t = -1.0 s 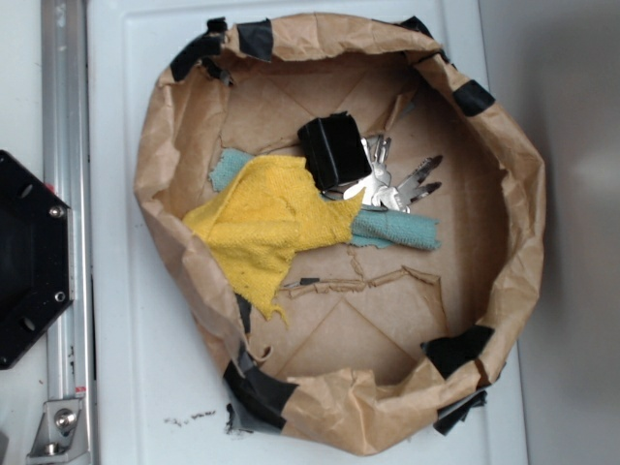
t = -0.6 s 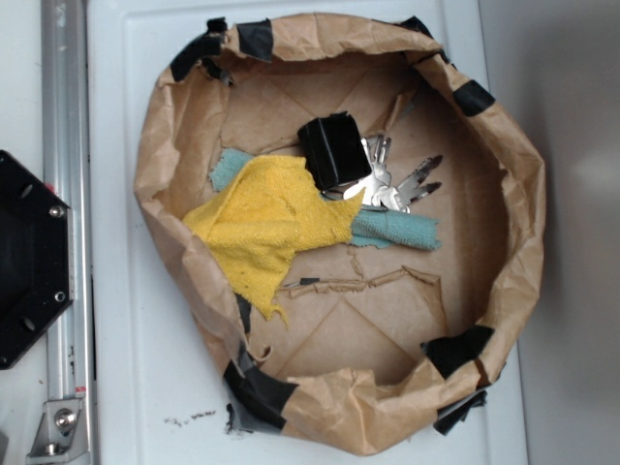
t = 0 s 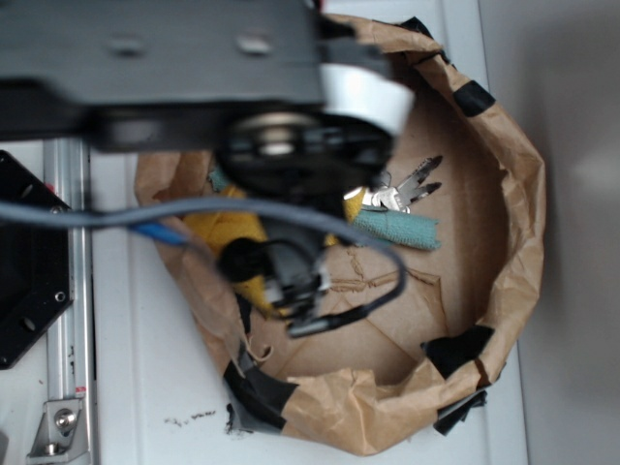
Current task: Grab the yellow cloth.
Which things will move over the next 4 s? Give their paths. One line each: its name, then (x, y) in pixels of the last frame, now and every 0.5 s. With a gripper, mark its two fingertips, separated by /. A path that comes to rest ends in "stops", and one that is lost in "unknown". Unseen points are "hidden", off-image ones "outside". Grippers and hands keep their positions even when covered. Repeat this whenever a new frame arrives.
yellow cloth: (266, 224) (266, 224) (266, 224) (266, 224) (266, 224) (266, 224) (267, 221) (273, 204) (289, 186)
black robot gripper: (287, 289)/(289, 136) (285, 289)/(289, 157) (295, 252)/(299, 196) (309, 227)/(311, 172) (292, 231)/(294, 126) (269, 262)/(277, 136) (272, 255)/(280, 153) (280, 206)/(283, 183) (270, 188)/(272, 167)

